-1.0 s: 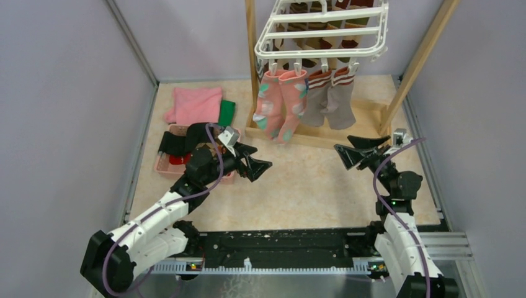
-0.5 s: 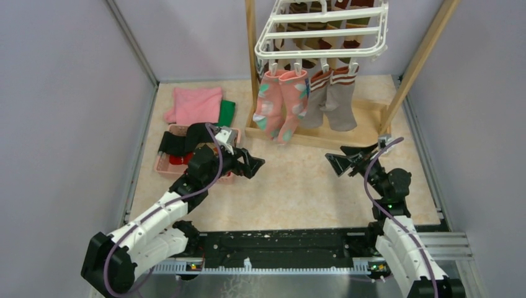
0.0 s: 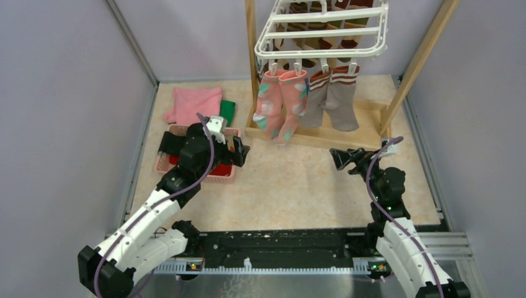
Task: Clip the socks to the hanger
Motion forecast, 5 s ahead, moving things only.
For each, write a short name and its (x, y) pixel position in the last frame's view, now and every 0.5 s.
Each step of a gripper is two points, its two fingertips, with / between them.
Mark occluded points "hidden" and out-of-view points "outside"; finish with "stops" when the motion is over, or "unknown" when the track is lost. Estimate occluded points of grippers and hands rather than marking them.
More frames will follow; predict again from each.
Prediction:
robot's left gripper: (226, 141)/(248, 147) (218, 133)/(238, 137) (227, 136)/(243, 141) (229, 136)/(245, 141) (236, 142)/(249, 150) (239, 142)/(251, 150) (235, 142)/(249, 150) (236, 143)/(249, 150) (238, 144)/(249, 153) (231, 145)/(246, 153) (223, 141)/(241, 149)
robot's right gripper: (332, 149)/(348, 149) (336, 146)/(352, 150) (346, 139)/(362, 142) (348, 141)/(363, 151) (345, 143)/(361, 155) (340, 144)/(358, 155) (328, 152)/(351, 160) (316, 158)/(341, 161) (314, 156)/(339, 158) (316, 151)/(342, 153) (321, 148)/(347, 151)

